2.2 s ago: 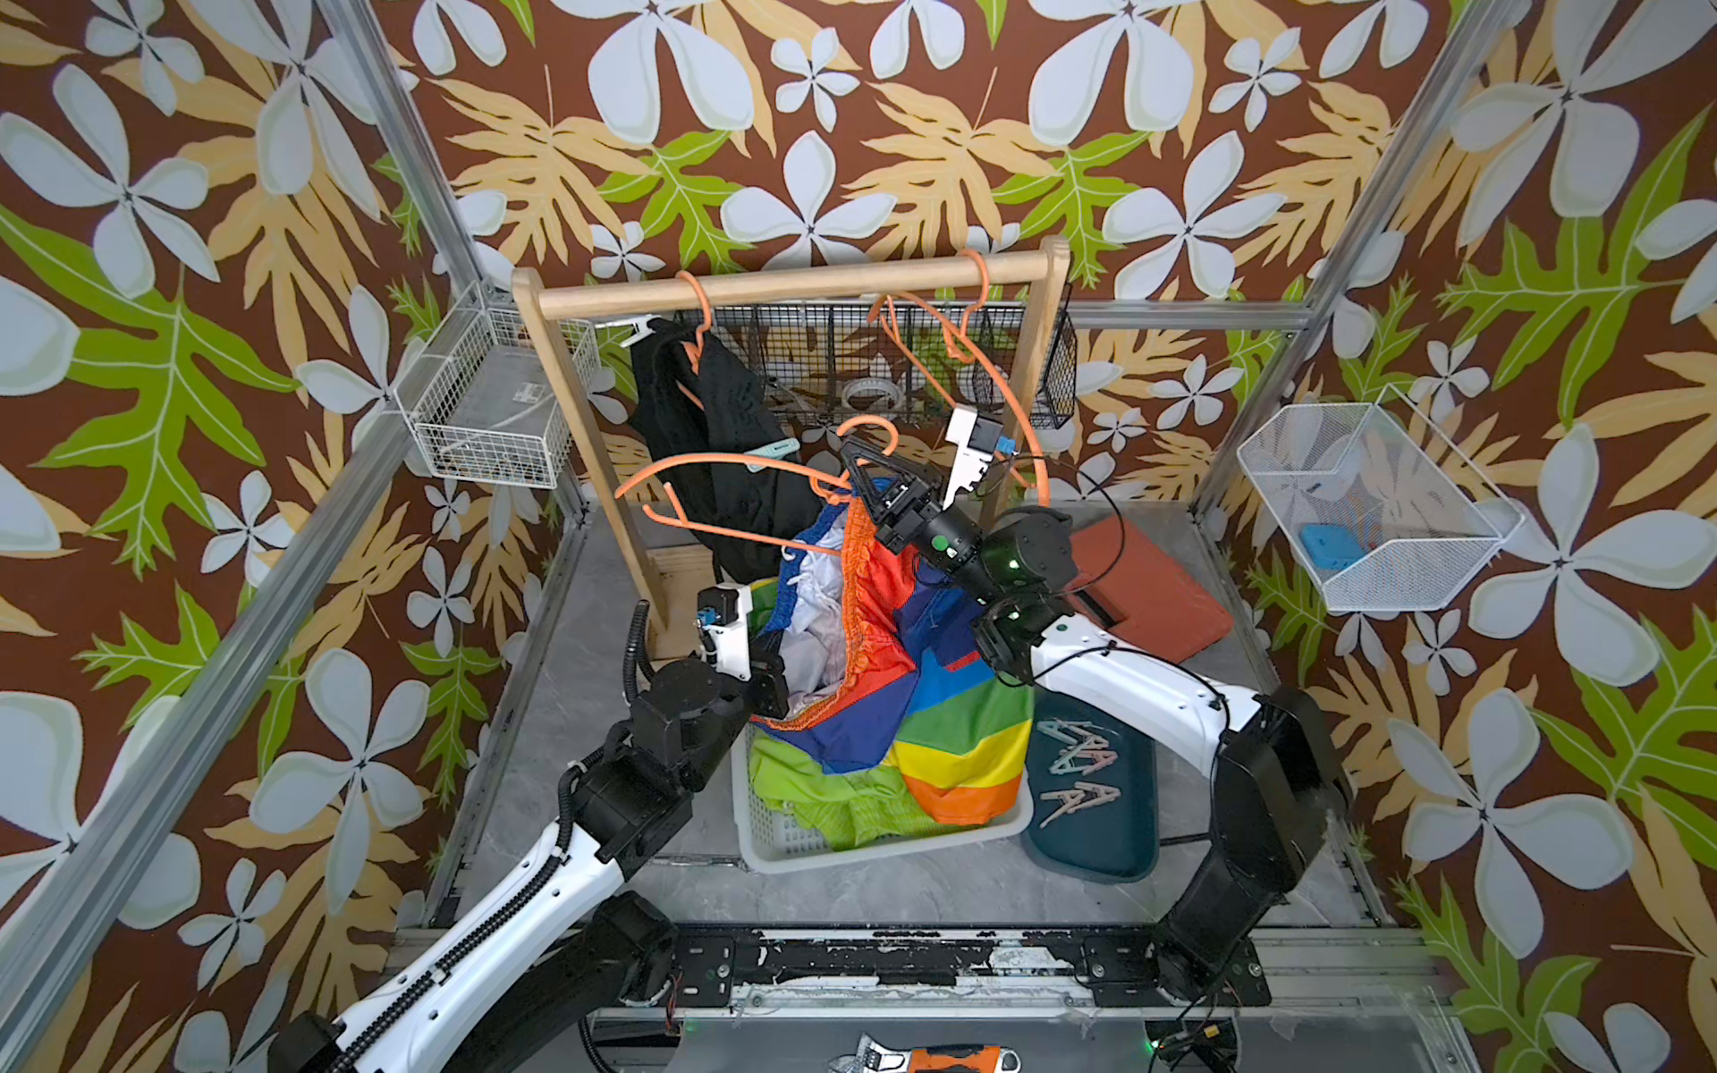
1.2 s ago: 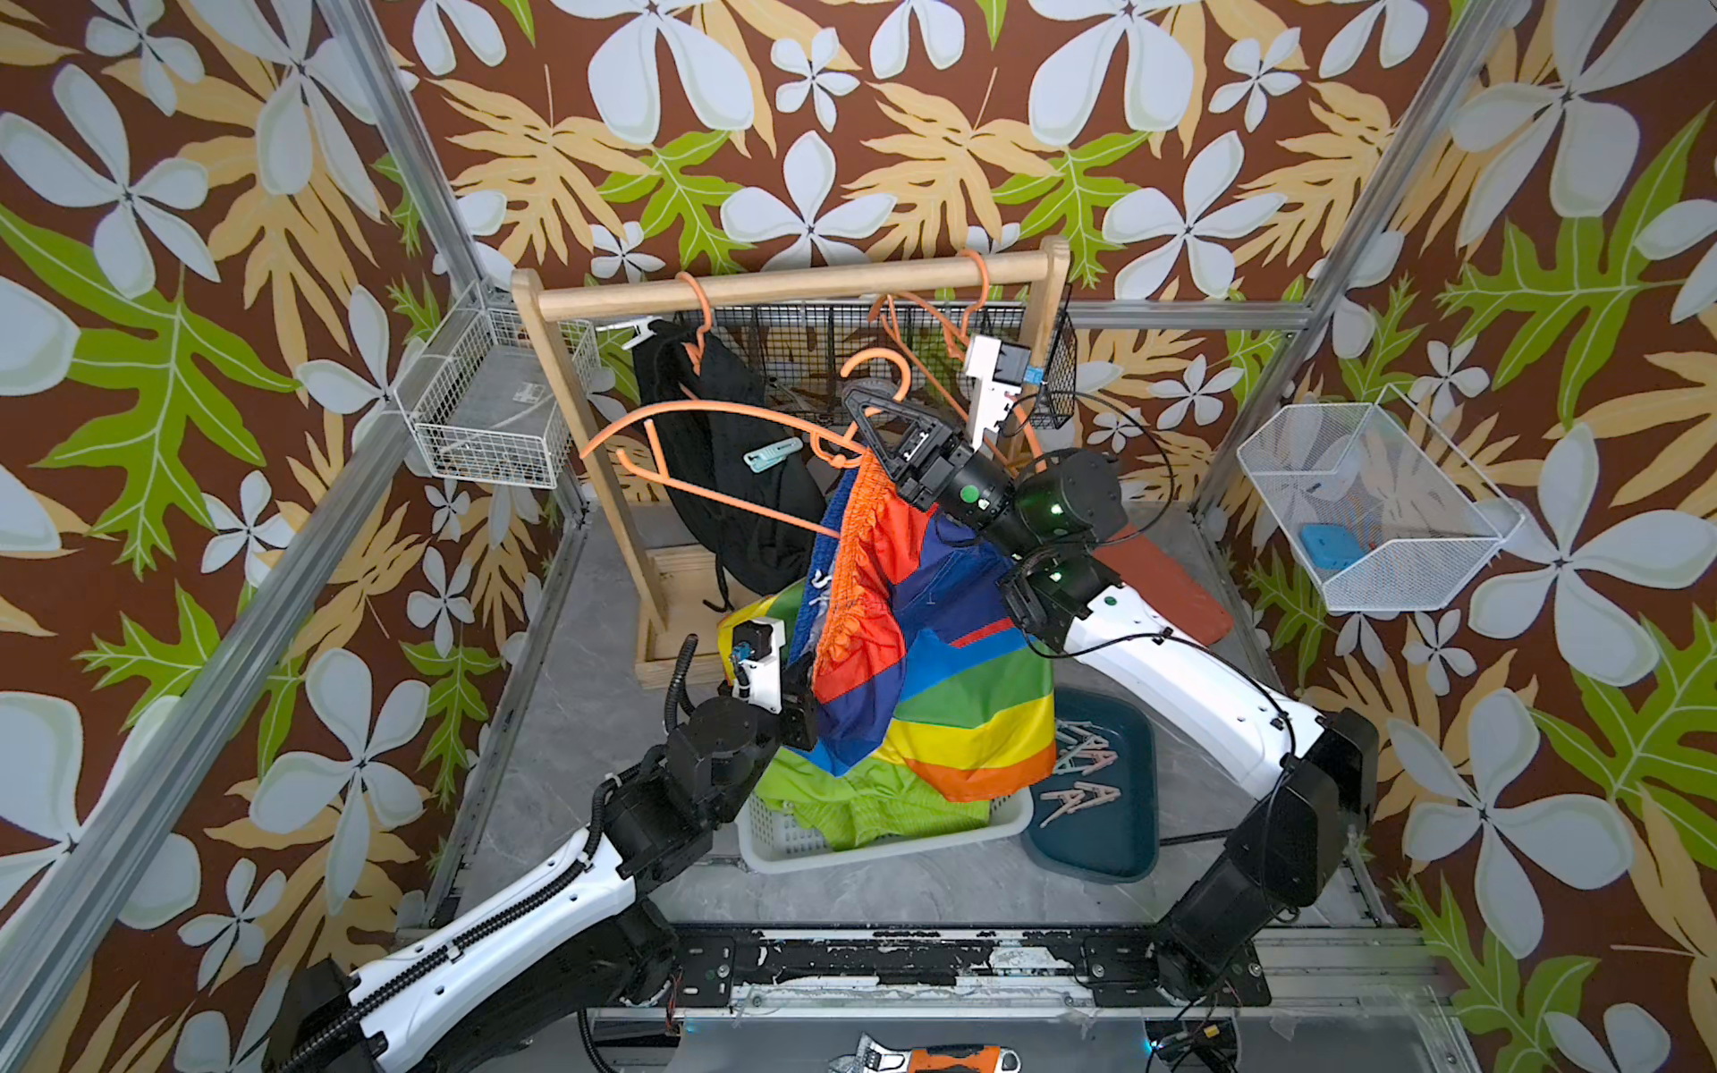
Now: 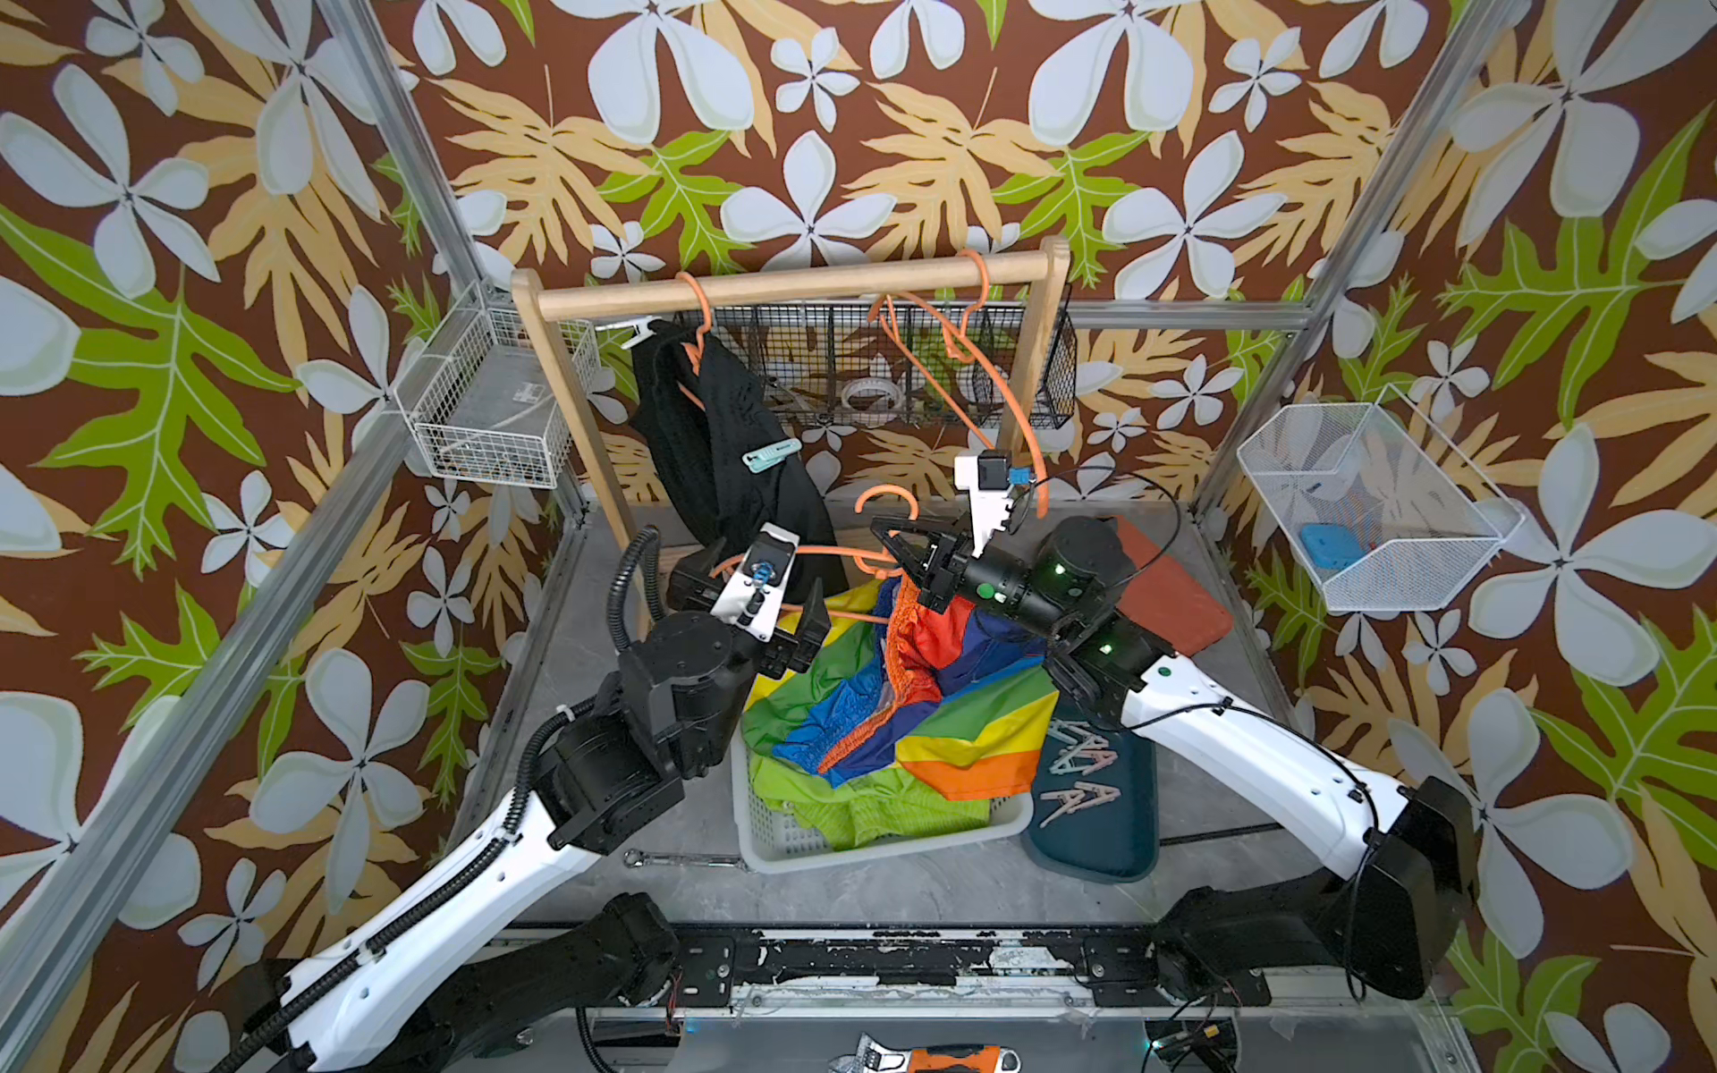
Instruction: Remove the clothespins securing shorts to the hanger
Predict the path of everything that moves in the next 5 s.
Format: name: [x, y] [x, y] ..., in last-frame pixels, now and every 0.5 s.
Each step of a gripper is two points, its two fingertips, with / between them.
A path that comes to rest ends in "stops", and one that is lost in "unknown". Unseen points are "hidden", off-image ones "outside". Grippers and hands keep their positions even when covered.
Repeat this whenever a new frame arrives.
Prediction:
orange plastic hanger: [864, 571] [856, 587] [850, 591] [843, 578] [835, 558] [833, 549] stops
rainbow striped shorts: [909, 679] [912, 688] [912, 689] [912, 678] [912, 660] [913, 646] stops
robot's left gripper: [727, 544]/[816, 584] [738, 525]/[813, 573] [750, 545]/[781, 564] [761, 569]/[766, 572] [743, 566]/[748, 568] stops
robot's right gripper: [875, 522]/[876, 522] [870, 542]/[871, 541] [864, 544]/[865, 543] [853, 536]/[853, 535] [877, 534]/[900, 511] [982, 566]/[1022, 545] [971, 579]/[1015, 558] [929, 586]/[972, 565] [966, 563]/[968, 562] [1027, 561]/[1084, 543] [1012, 582]/[1059, 563]

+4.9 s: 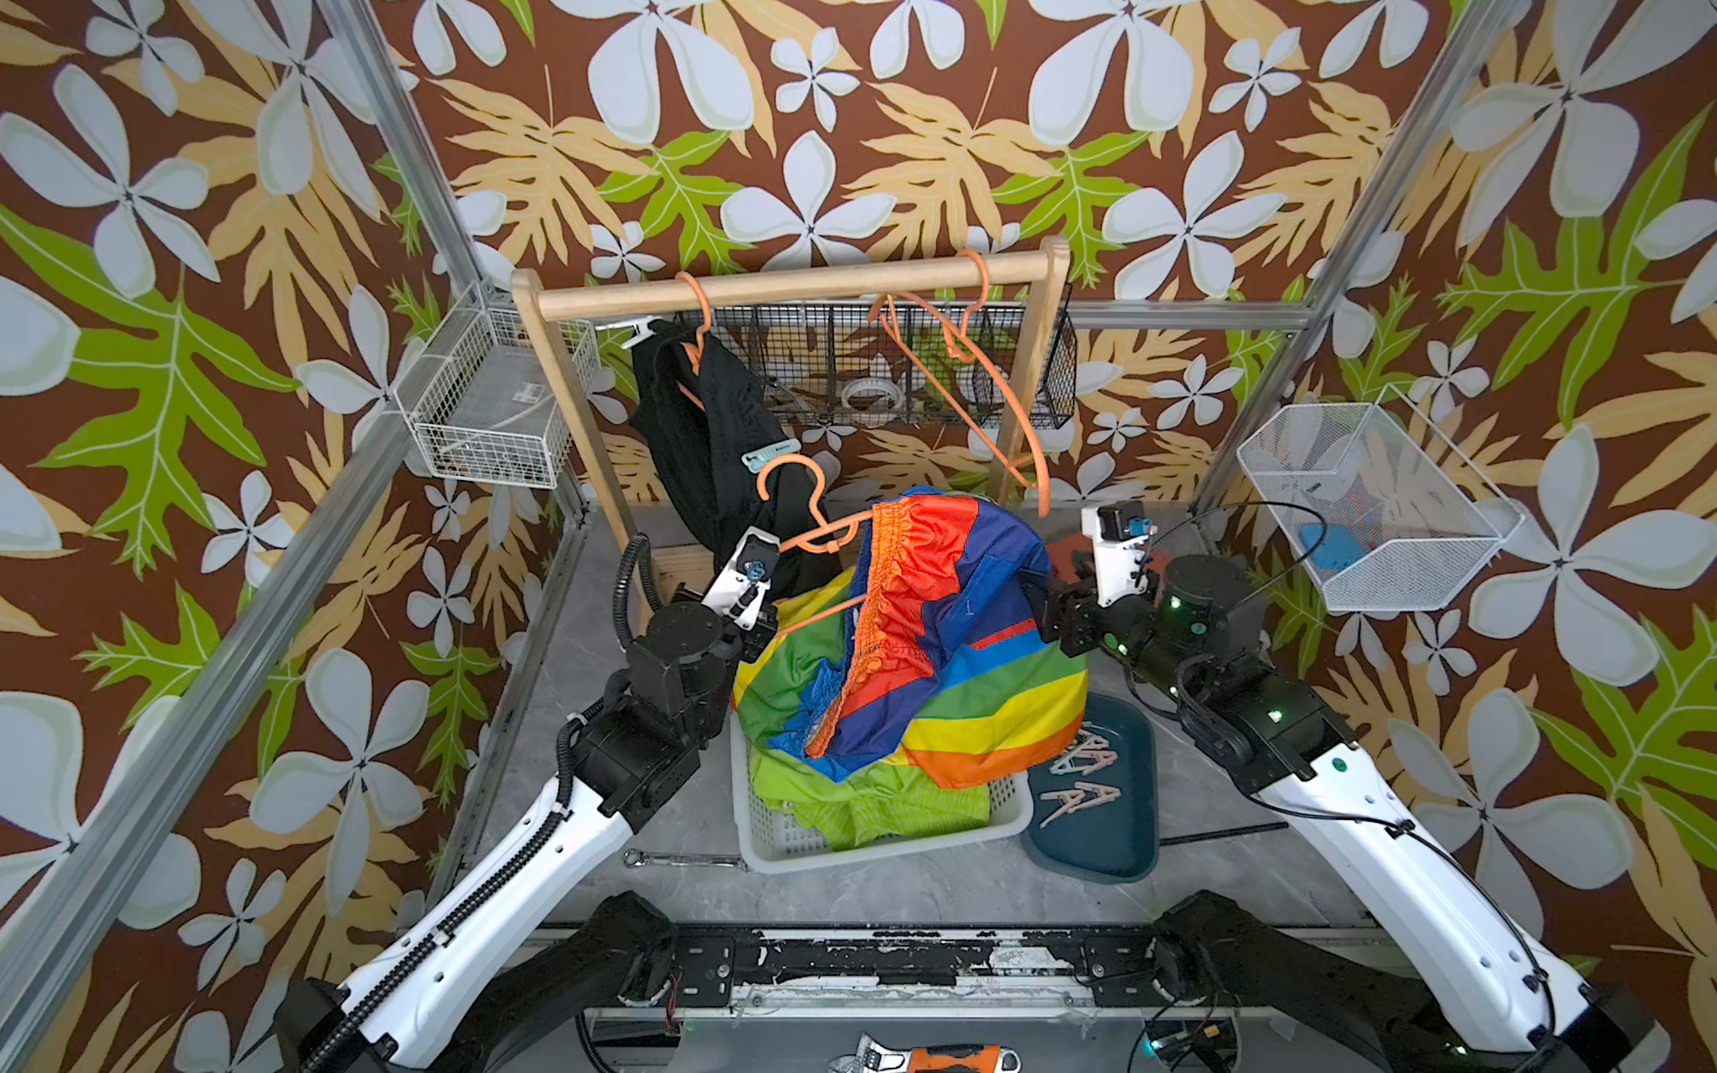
orange plastic hanger: [821, 545] [819, 545] [792, 532] [742, 507] [702, 477] [697, 439] [690, 455] [675, 451] [676, 456] [684, 456] [692, 464]
rainbow striped shorts: [918, 641] [916, 639] [919, 642] [926, 648] [925, 658] [885, 687] [865, 709] [864, 728] [886, 715] [898, 724] [899, 724]
robot's left gripper: [736, 560]/[741, 562] [734, 561]/[739, 563] [731, 560]/[736, 563] [659, 573]/[664, 574] [616, 562]/[622, 561] [613, 522]/[619, 522] [609, 536]/[615, 536] [600, 538]/[606, 537] [602, 538]/[607, 538] [610, 537]/[615, 537] [616, 541]/[622, 541]
robot's right gripper: [1022, 576]/[1070, 558] [994, 593]/[1032, 571] [1008, 570]/[1011, 568] [1071, 567]/[1073, 567] [1011, 585]/[1013, 583] [830, 637]/[831, 635] [794, 673]/[795, 672] [832, 770]/[833, 768] [839, 759]/[852, 744] [853, 670]/[871, 651] [845, 611]/[854, 605]

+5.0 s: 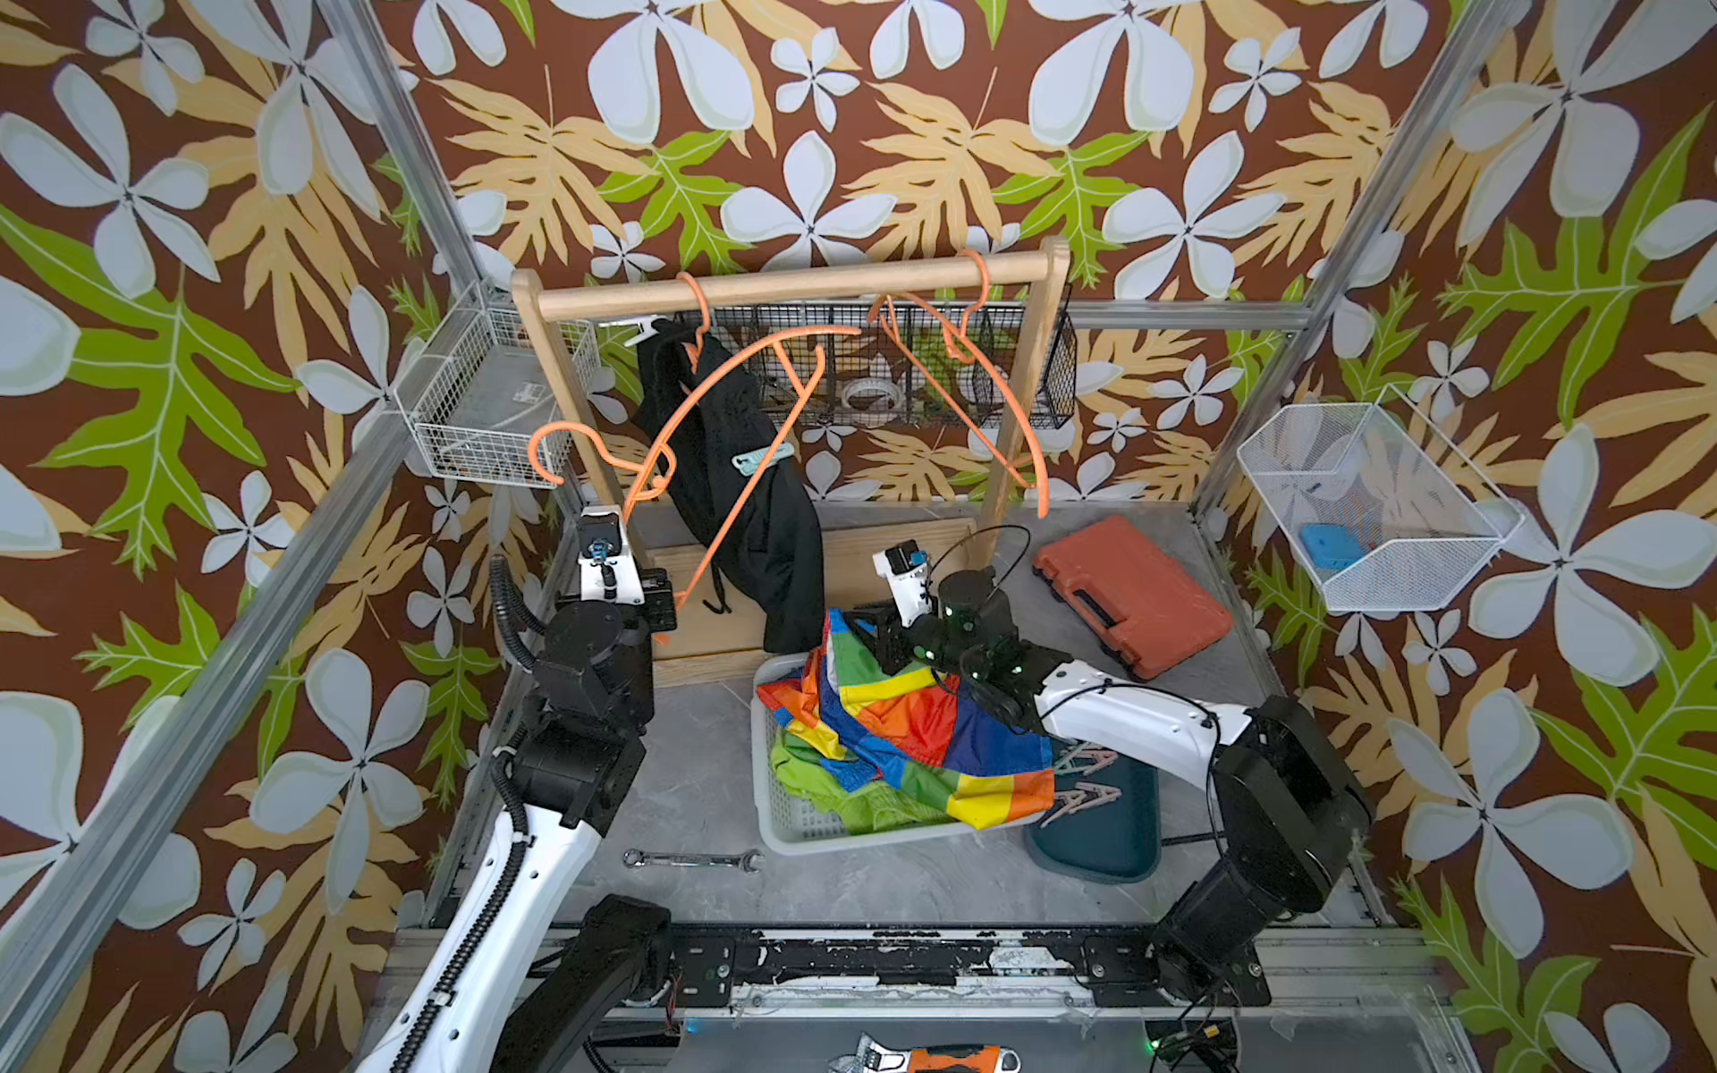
orange plastic hanger: [692, 464] [711, 469] [777, 506] [831, 551] [853, 571] [861, 585] [858, 582] [845, 567] [846, 545] [875, 470] [955, 354]
robot's left gripper: [616, 541]/[622, 541] [633, 537]/[639, 537] [696, 541]/[701, 542] [724, 574]/[729, 575] [740, 582]/[744, 584] [744, 585]/[749, 587] [743, 585]/[747, 587] [742, 588]/[746, 590] [660, 569]/[750, 591] [586, 575]/[683, 570] [575, 578]/[673, 568]
robot's right gripper: [845, 619]/[854, 613] [850, 719]/[858, 713] [862, 676]/[883, 658] [945, 591]/[982, 550] [1001, 529]/[1054, 476] [959, 518]/[993, 463] [948, 562]/[970, 517] [949, 549]/[950, 547] [963, 555]/[965, 551] [1007, 497]/[1010, 492] [1103, 429]/[1108, 425]

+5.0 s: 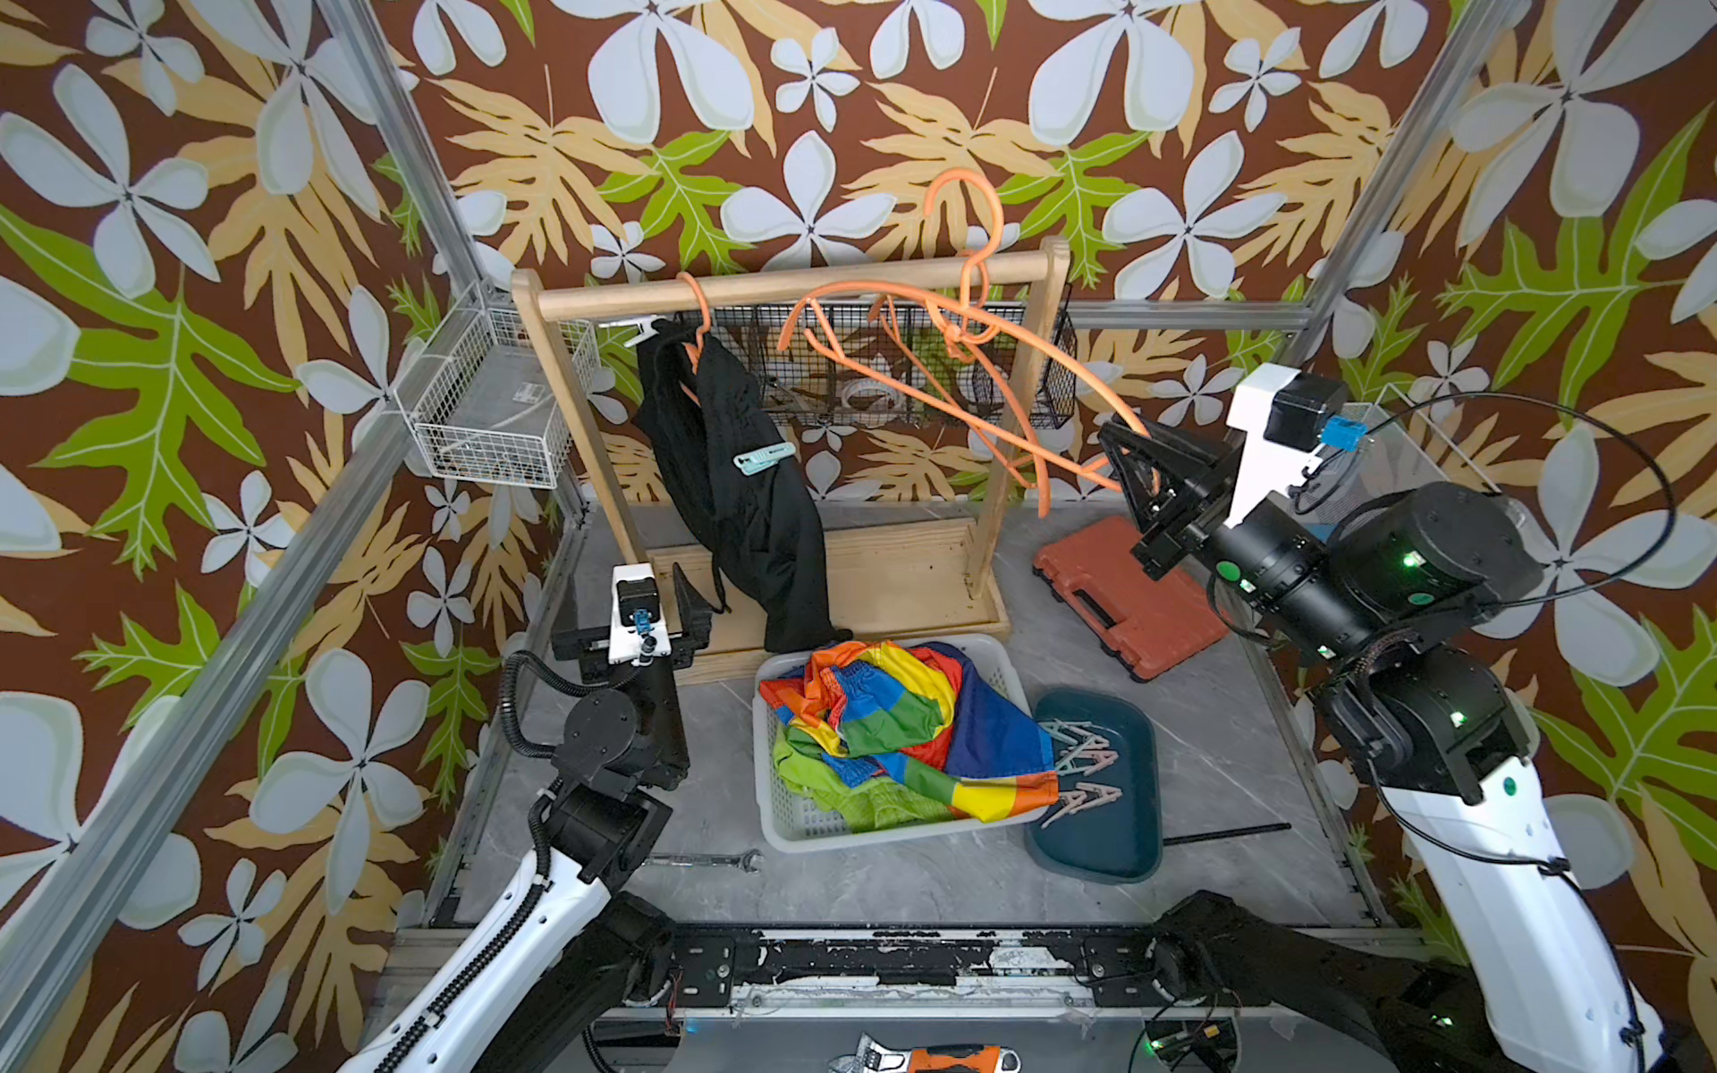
orange plastic hanger: [955, 354] [949, 383] [919, 362] [894, 374] [896, 378] [897, 378] [902, 378] stops
orange plastic hanger: [700, 384] [700, 384] [700, 384] [700, 384] [700, 384] [700, 384] [700, 384] [698, 383] [690, 381] [700, 378] [702, 349]
light teal clothespin: [762, 456] [762, 456] [762, 456] [763, 457] [765, 459] [765, 459] [765, 459] [765, 457] [770, 451] [781, 443] [787, 411]
robot's right gripper: [1103, 429]/[1108, 425] [1056, 441]/[1061, 439] [1009, 417]/[1013, 415] [978, 429]/[982, 427] [978, 464]/[1012, 448] [931, 518]/[970, 476] [803, 505]/[837, 463] [761, 495]/[793, 459] [759, 464]/[765, 458] [773, 451]/[779, 445] [779, 416]/[786, 410]

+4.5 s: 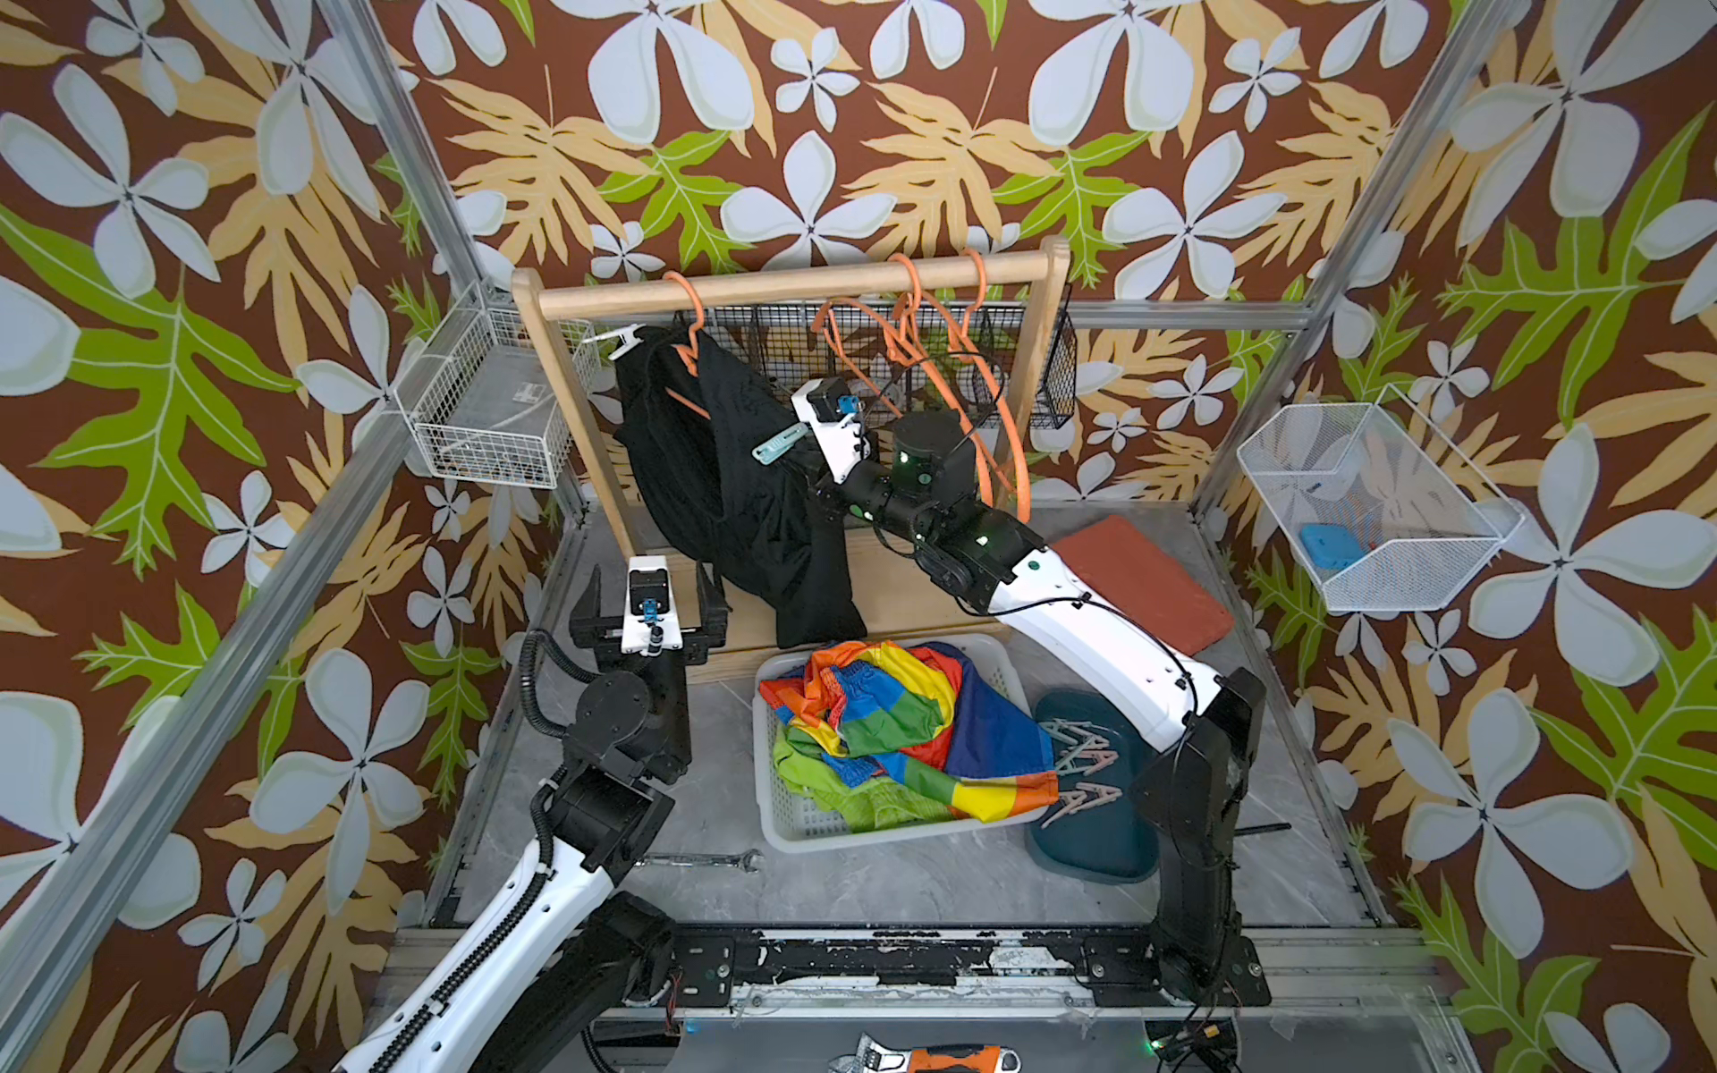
black shorts: [741, 477] [745, 464] [763, 466] [791, 460] [843, 451] [904, 469] [922, 542] [896, 582] [873, 624] [878, 682] [878, 690]
orange plastic hanger: [700, 378] [702, 349] [724, 354] [762, 342] [824, 316] [895, 320] [909, 399] [862, 453] [829, 527] [837, 622] [838, 637]
light teal clothespin: [781, 443] [787, 411] [821, 418] [889, 428] [986, 428] [1095, 456] [1107, 514] [1019, 528] [973, 576] [966, 658] [959, 671]
white clothespin: [614, 341] [619, 318] [628, 322] [641, 303] [680, 266] [721, 251] [741, 337] [729, 408] [709, 492] [727, 598] hidden
robot's left gripper: [601, 569]/[696, 565] [598, 570]/[694, 566] [589, 572]/[686, 566] [587, 574]/[683, 565] [576, 578]/[673, 567] [562, 582]/[659, 565] [556, 583]/[653, 564] [551, 584]/[649, 564] [550, 585]/[648, 565] [538, 558]/[649, 548] [766, 531]/[833, 578]
robot's right gripper: [773, 451]/[779, 445] [779, 416]/[786, 410] [810, 428]/[817, 420] [871, 438]/[877, 429] [954, 424]/[961, 414] [1053, 458]/[1060, 445] [1056, 519]/[1062, 507] [978, 534]/[983, 525] [944, 580]/[946, 571] [950, 679]/[952, 671] [941, 678]/[943, 670]

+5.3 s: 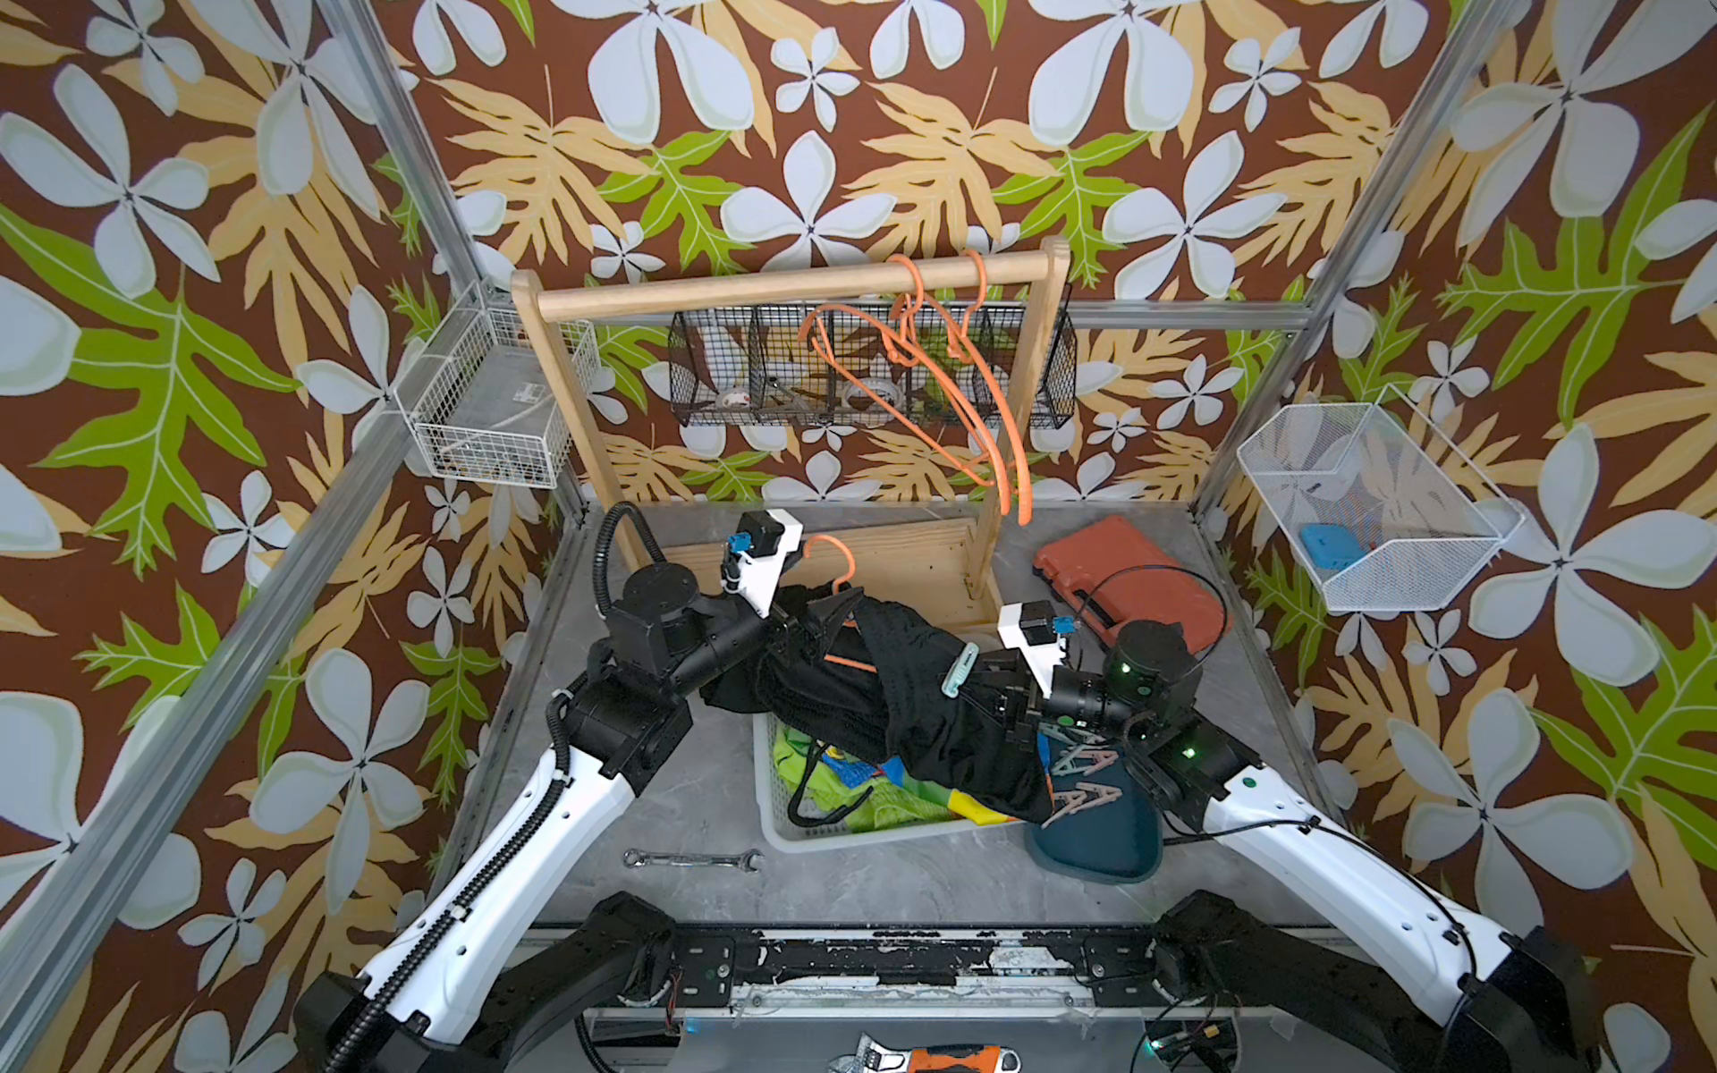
light teal clothespin: [958, 671] [960, 664] [953, 655] [950, 623] [947, 609] [949, 607] [950, 604] [950, 607] [950, 608] [950, 606] hidden
robot's left gripper: [808, 547]/[860, 590] [837, 557]/[859, 576] [839, 565]/[844, 569] [820, 570]/[826, 574] stops
robot's right gripper: [942, 677]/[944, 670] [942, 673]/[944, 666] [934, 666]/[936, 658] [972, 645]/[1008, 604] [952, 663]/[996, 609] [942, 651]/[971, 597] [944, 631]/[965, 591] [942, 626]/[954, 599] [947, 616]/[952, 605] [953, 609]/[956, 602] [965, 612]/[968, 606]

